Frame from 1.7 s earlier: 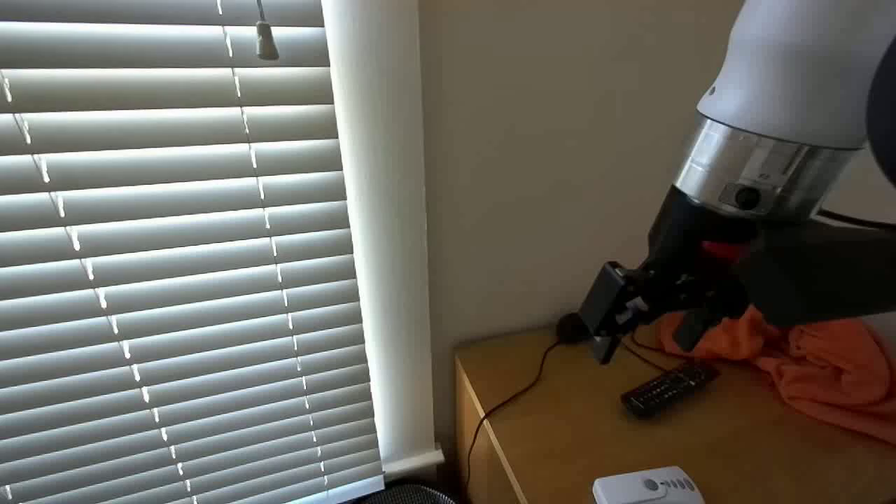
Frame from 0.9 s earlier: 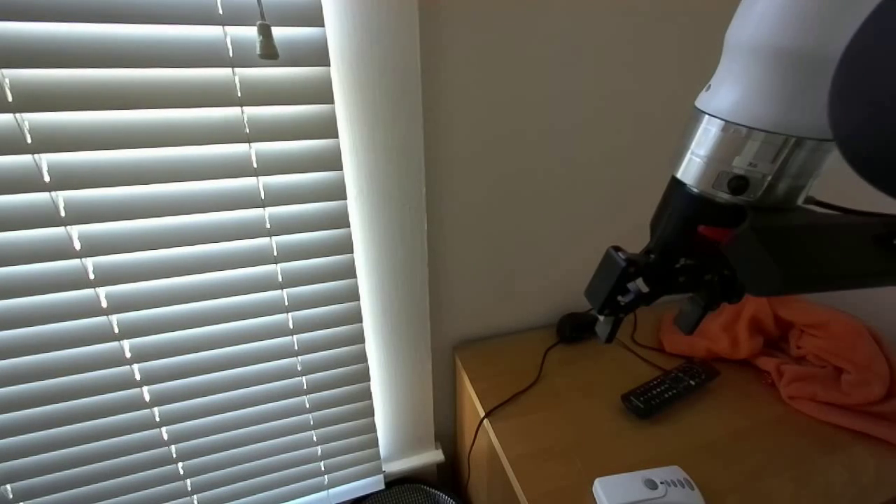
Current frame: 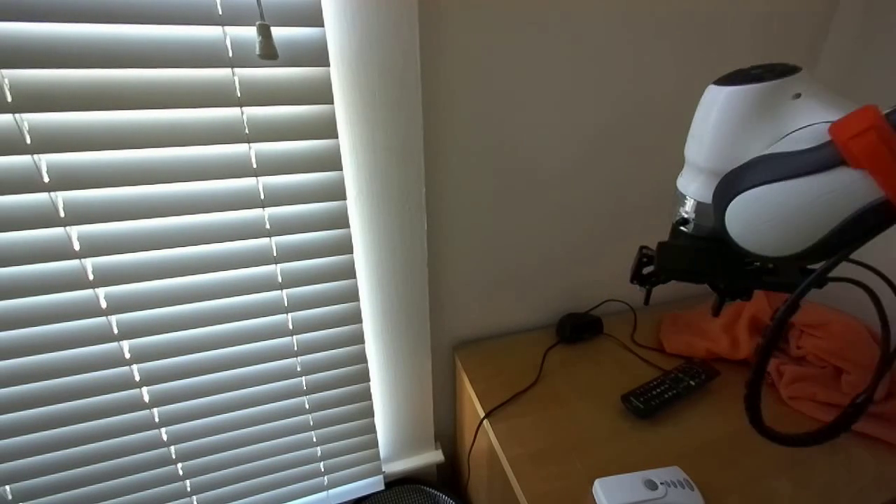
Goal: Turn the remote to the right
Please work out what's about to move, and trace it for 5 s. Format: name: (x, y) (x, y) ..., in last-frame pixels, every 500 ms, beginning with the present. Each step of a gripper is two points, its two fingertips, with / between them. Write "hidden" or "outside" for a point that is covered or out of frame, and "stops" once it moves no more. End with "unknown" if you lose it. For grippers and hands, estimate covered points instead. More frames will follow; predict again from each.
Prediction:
black remote control: (669, 388) (669, 388) (669, 388) (669, 388) (669, 388) (669, 388) (669, 388) (669, 379) (673, 368) (677, 373) (676, 380)
gripper: (711, 311)/(649, 302) (717, 321)/(655, 311) (736, 368)/(675, 353) (708, 394)/(653, 371) (695, 387)/(645, 362) (694, 393)/(646, 367) (689, 398)/(648, 376) (679, 393)/(654, 377) (687, 382)/(669, 365) (675, 392)/(664, 374) (660, 386)/(659, 369)

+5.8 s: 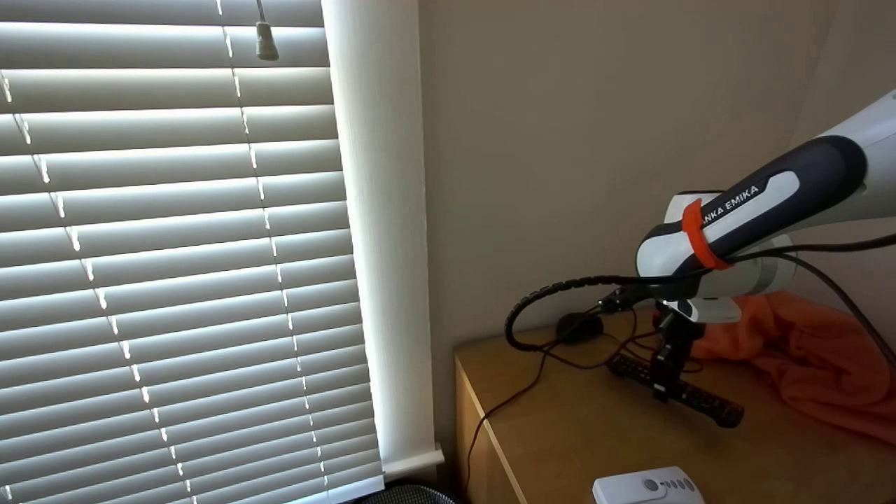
gripper: (662, 399)/(671, 386) (656, 404)/(668, 392) (654, 403)/(670, 394) (656, 400)/(676, 394) (655, 399)/(677, 394) (644, 397)/(679, 386) (652, 350)/(676, 331) (691, 318)/(691, 297) (710, 315)/(685, 293) (725, 315)/(678, 295) (742, 324)/(681, 309)

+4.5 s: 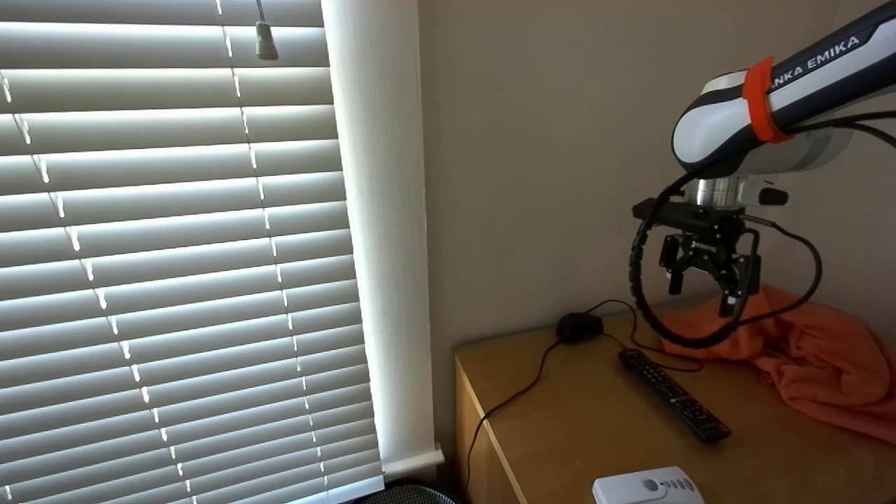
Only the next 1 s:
gripper: (726, 316)/(678, 296) (743, 324)/(681, 309) (756, 324)/(690, 320)

